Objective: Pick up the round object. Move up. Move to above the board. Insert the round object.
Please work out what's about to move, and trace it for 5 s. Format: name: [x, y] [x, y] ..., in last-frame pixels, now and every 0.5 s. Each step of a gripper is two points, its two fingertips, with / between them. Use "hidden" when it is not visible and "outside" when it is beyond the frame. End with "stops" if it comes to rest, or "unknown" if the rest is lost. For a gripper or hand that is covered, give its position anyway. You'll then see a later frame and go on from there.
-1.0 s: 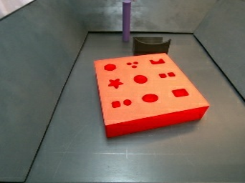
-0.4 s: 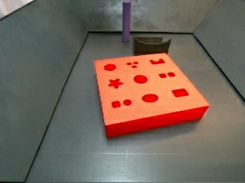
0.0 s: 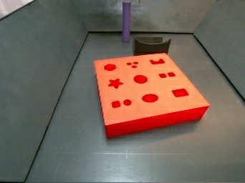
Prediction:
purple cylinder peg: [126, 21] [126, 21] [126, 21] [126, 21] [126, 21] [126, 15] [126, 7] [130, 1] hidden hidden [125, 0]
gripper: [139, 3]/[118, 3] [137, 10]/[117, 9] [138, 12]/[118, 12] [132, 12]/[123, 12] [133, 12]/[123, 12] [131, 7]/[122, 7] outside outside outside outside outside

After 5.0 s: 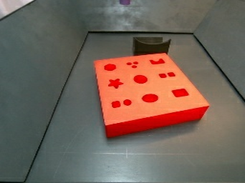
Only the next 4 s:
purple cylinder peg: [125, 0] [121, 0] [114, 0] [119, 4] [135, 18] [147, 35] [148, 48] [144, 56] [140, 65]
gripper: outside outside outside outside outside [163, 27]/[145, 26] [160, 35]/[142, 32] [157, 38]/[140, 35] [150, 54]/[134, 51]

